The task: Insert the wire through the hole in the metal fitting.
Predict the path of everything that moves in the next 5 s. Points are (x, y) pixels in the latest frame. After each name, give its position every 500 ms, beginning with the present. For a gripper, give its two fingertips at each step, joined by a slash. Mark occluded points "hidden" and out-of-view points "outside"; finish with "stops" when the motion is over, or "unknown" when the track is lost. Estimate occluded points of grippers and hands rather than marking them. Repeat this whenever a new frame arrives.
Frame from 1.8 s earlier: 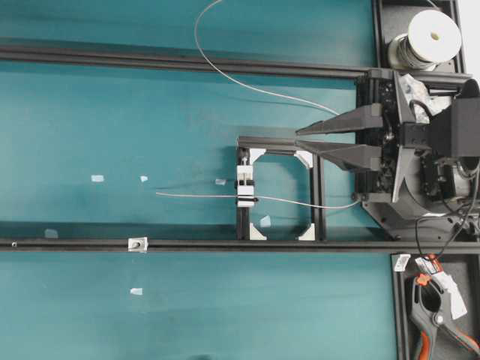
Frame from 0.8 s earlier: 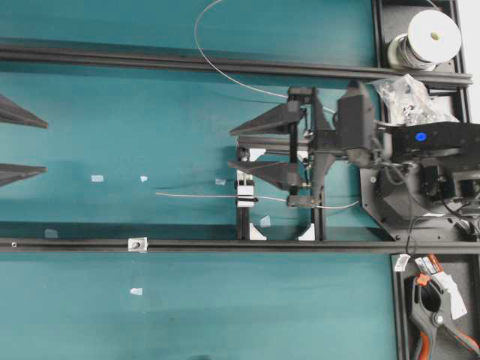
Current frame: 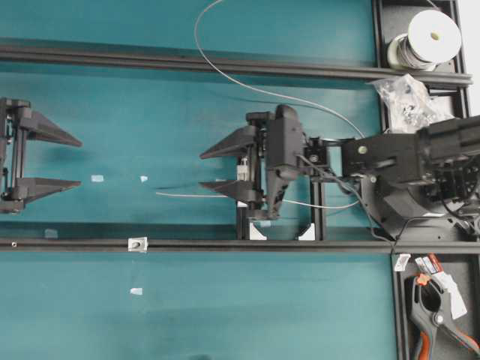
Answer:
robot's left gripper: (83, 140)/(82, 190) (84, 142)/(83, 191) (84, 144)/(83, 192) (84, 144)/(83, 192) (84, 143)/(83, 192) (84, 144)/(83, 192) (83, 141)/(82, 191) (76, 127)/(76, 179) (62, 121)/(61, 174) (68, 156)/(59, 210) (76, 170)/(69, 220)
robot's right gripper: (204, 190)/(206, 155) (196, 202)/(200, 169) (189, 204)/(194, 173) (187, 200)/(191, 180) (189, 199)/(192, 182) (191, 191)/(191, 190) (196, 183)/(196, 183) (207, 165)/(207, 164) (218, 163)/(218, 162) (216, 205)/(216, 204) (213, 223)/(213, 222)

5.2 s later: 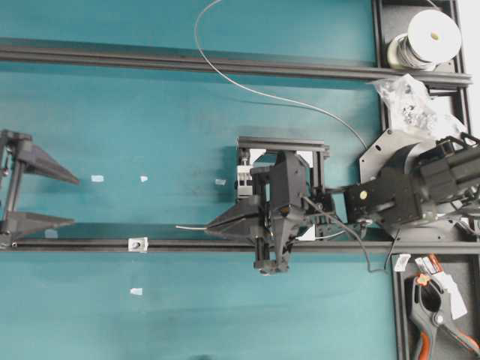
robot's left gripper: (82, 178)/(74, 227) (93, 203)/(82, 252) (99, 206)/(88, 254) (103, 208)/(93, 255) (103, 208)/(93, 255) (103, 208)/(93, 255) (103, 208)/(93, 255) stops
robot's right gripper: (212, 229)/(212, 229) (212, 236)/(212, 235) (207, 240)/(207, 239) (207, 241)/(207, 240) (197, 250)/(197, 249) (194, 252)/(194, 251) (189, 254)/(189, 253) (189, 252)/(189, 252) (185, 249)/(185, 248) stops

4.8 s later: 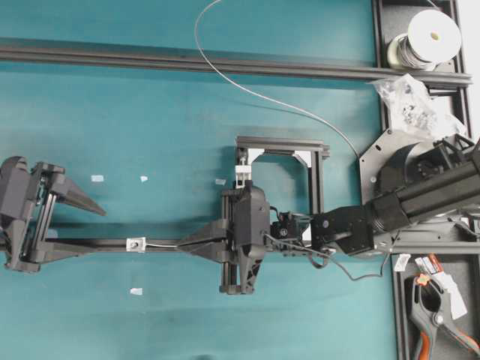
robot's left gripper: (107, 209)/(96, 256) (107, 209)/(96, 256) (107, 209)/(96, 256) (107, 209)/(97, 256) (109, 210)/(99, 257) (113, 210)/(102, 258) (121, 213)/(111, 260) (130, 215)/(121, 262) (128, 235)/(126, 241) (126, 239)/(126, 239) (126, 239)/(126, 239)
robot's right gripper: (182, 247)/(182, 246) (178, 247)/(178, 247) (172, 244)/(172, 243) (165, 243)/(165, 242) (156, 241)/(156, 241) (152, 242)/(152, 241) stops

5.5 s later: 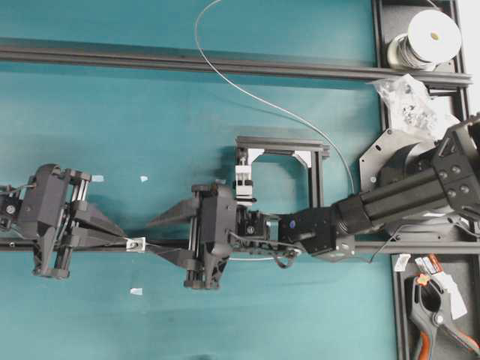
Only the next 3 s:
thin white wire: (267, 103) (266, 105) (262, 102) (256, 94) (252, 88) stops
robot's left gripper: (126, 238)/(126, 238) (123, 238)/(123, 238) (94, 238)/(94, 238) (60, 234)/(60, 234) (34, 238)/(34, 238) (38, 240)/(38, 241) (46, 214)/(33, 254)
robot's right gripper: (146, 258)/(152, 222) (153, 259)/(160, 214) stops

